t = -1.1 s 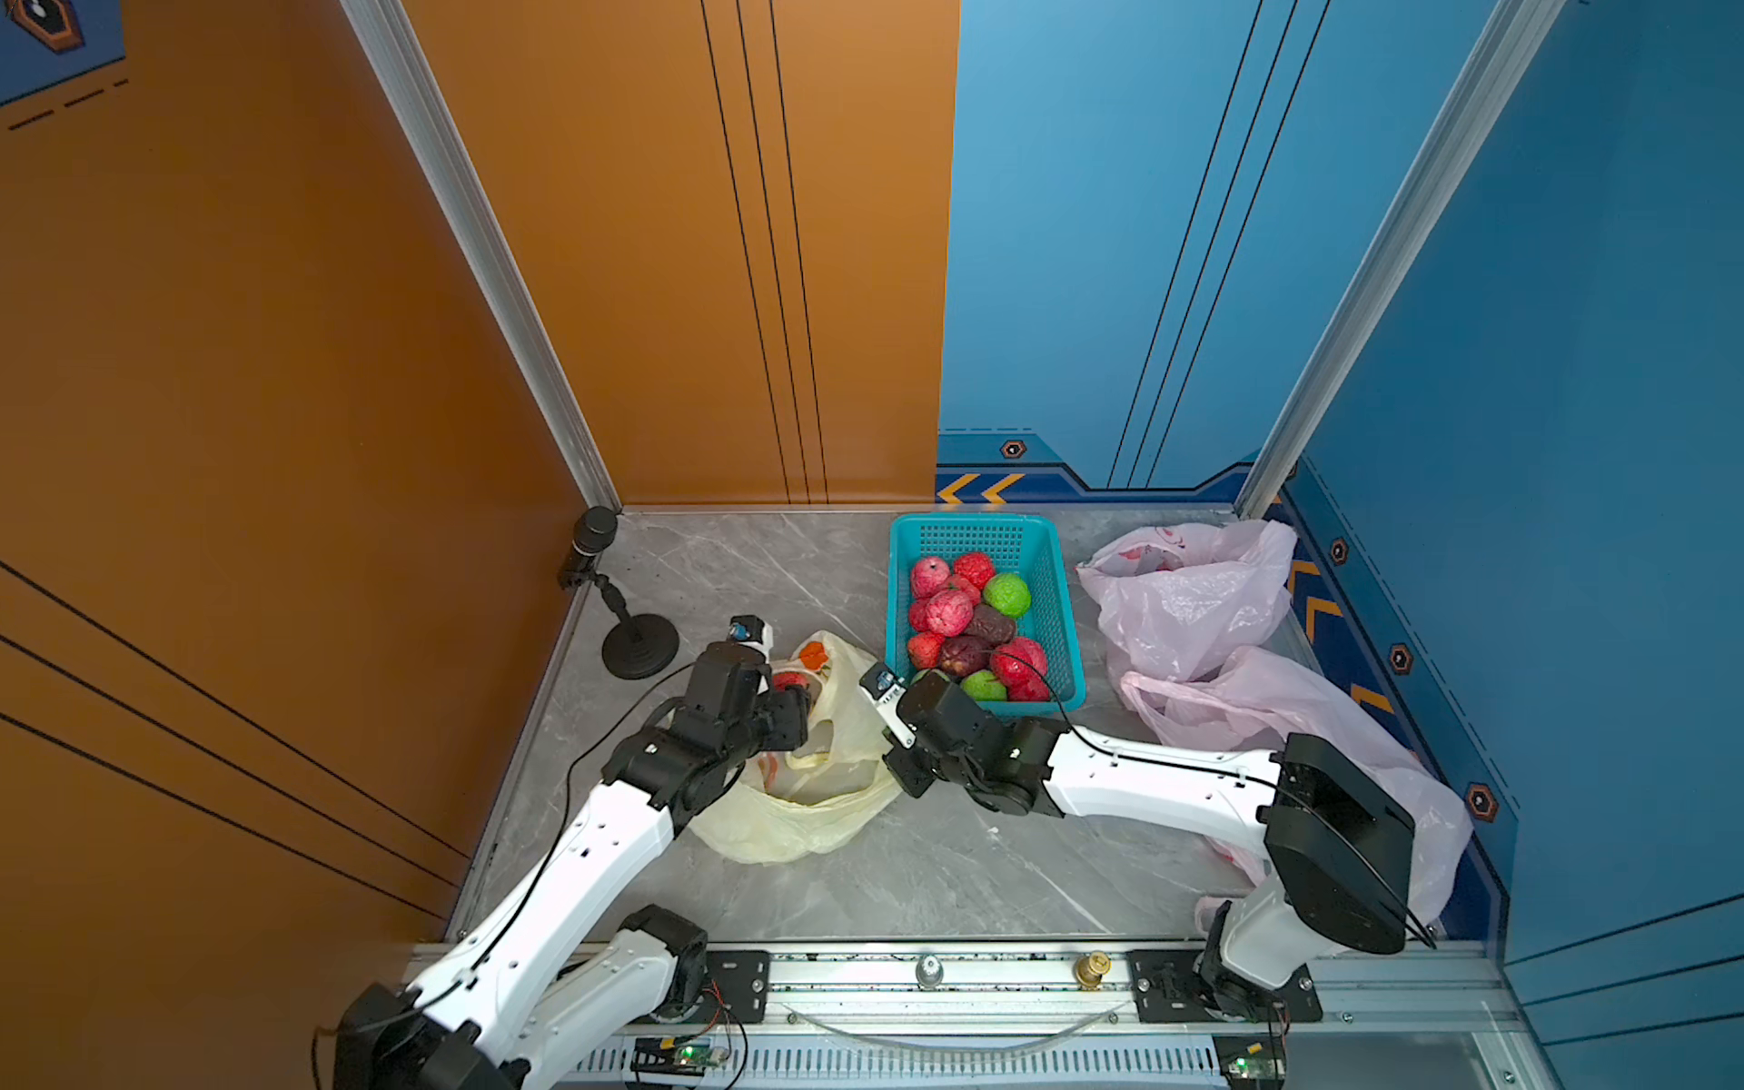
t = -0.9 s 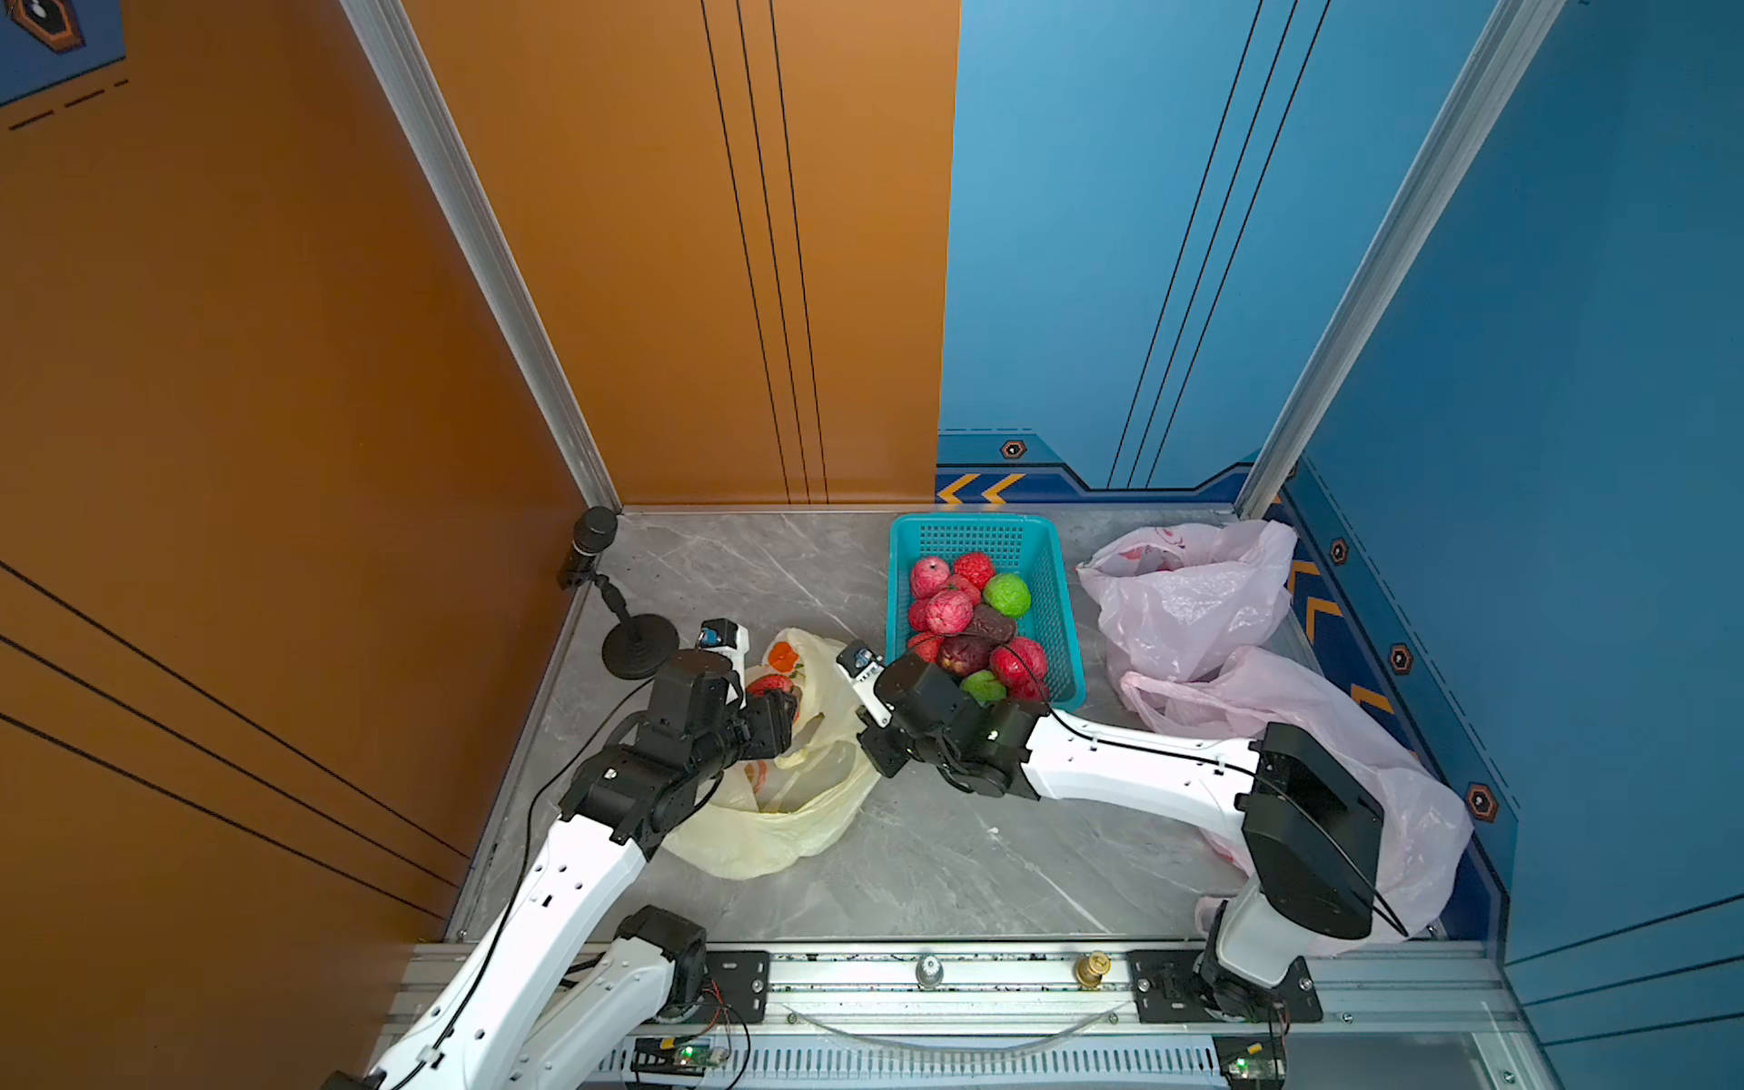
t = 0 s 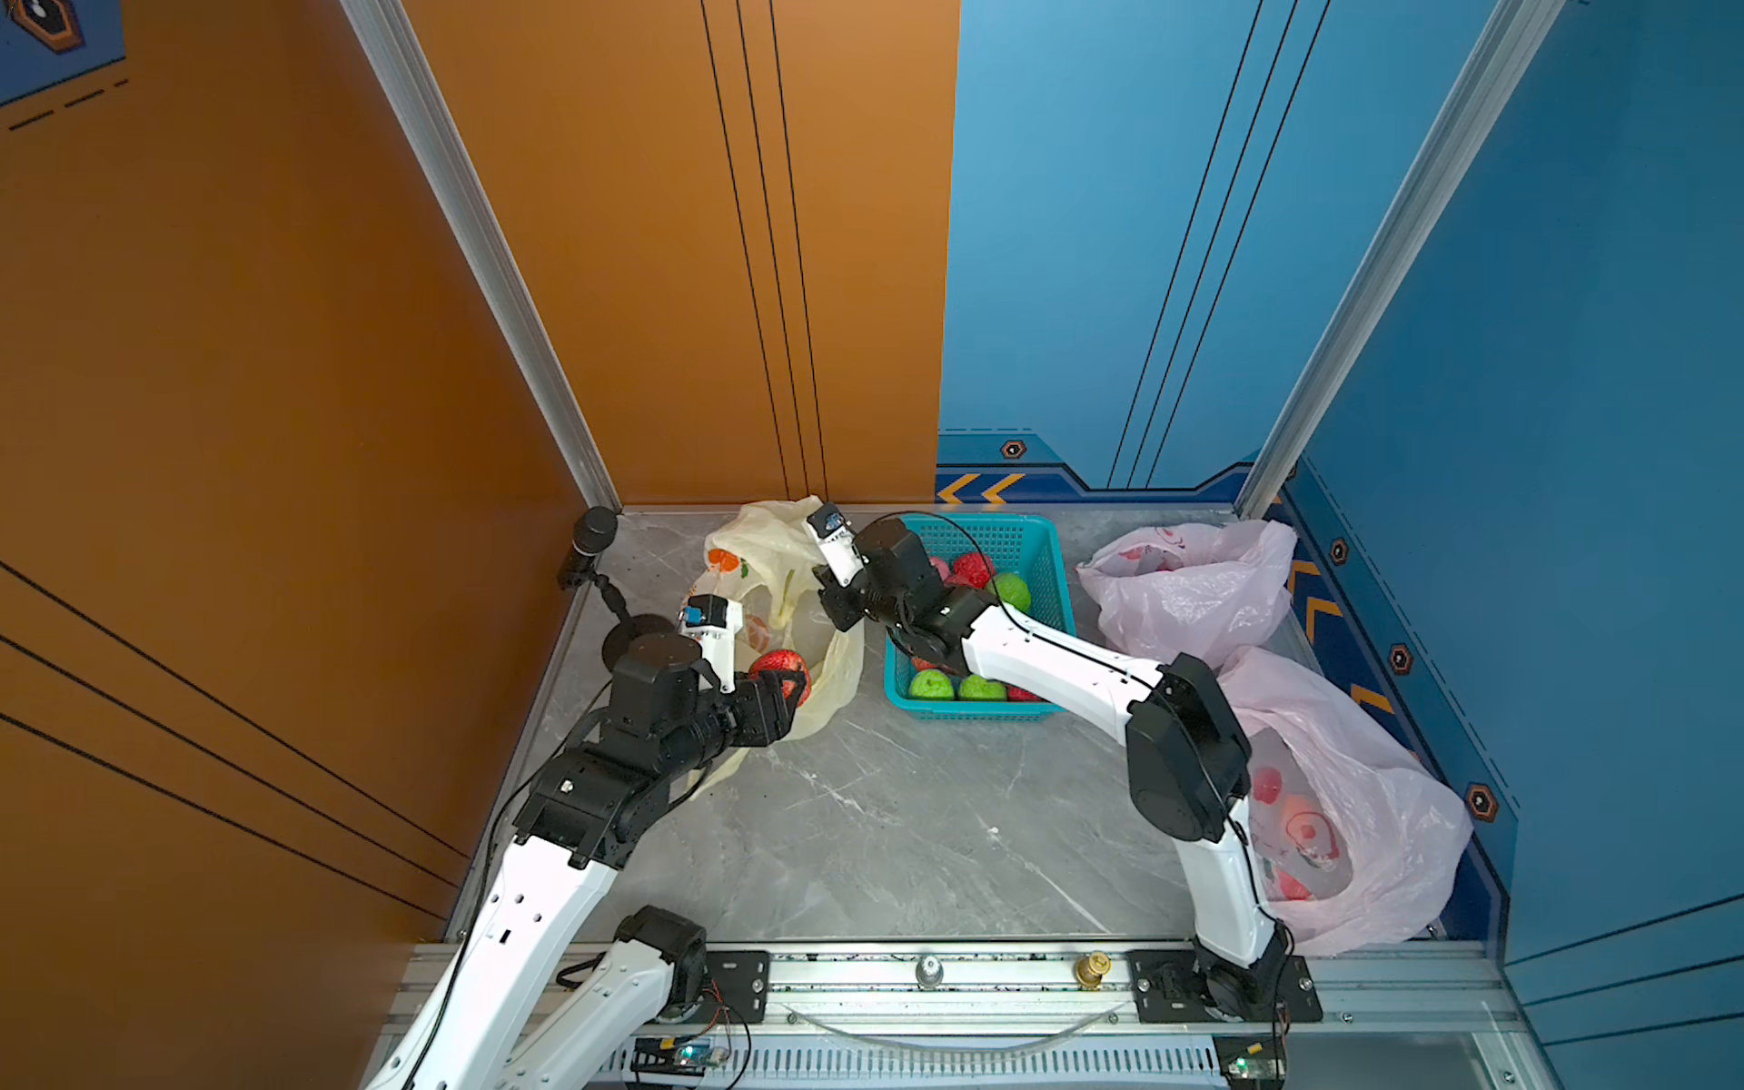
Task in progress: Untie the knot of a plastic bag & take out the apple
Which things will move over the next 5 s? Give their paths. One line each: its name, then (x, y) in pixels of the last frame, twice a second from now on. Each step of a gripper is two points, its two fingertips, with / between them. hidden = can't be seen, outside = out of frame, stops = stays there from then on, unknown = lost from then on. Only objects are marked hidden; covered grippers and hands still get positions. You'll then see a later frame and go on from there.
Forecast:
yellow plastic bag: (771, 621) (771, 607) (753, 600) (741, 597) (741, 597) (754, 601) (777, 612) stops
red apple: (777, 673) (824, 615) hidden hidden hidden (921, 651) stops
robot's left gripper: (761, 680)/(802, 678) (798, 619)/(838, 620) (906, 571)/(944, 581) (922, 631)/(961, 646) (914, 653)/(959, 670) (884, 611)/(933, 619) (701, 605)/(769, 600) (675, 676)/(740, 670) (688, 669)/(753, 667) (671, 644)/(736, 639) (688, 654)/(752, 652)
robot's right gripper: (815, 571)/(822, 566) (836, 566)/(867, 552) (1000, 480)/(1040, 476) (1031, 600)/(1075, 598) (1054, 601)/(1100, 601) (1066, 597)/(1114, 600) (1105, 606)/(1176, 608) (1117, 632)/(1186, 635) (1120, 641)/(1187, 643) (1132, 659)/(1198, 665) (1126, 658)/(1192, 663)

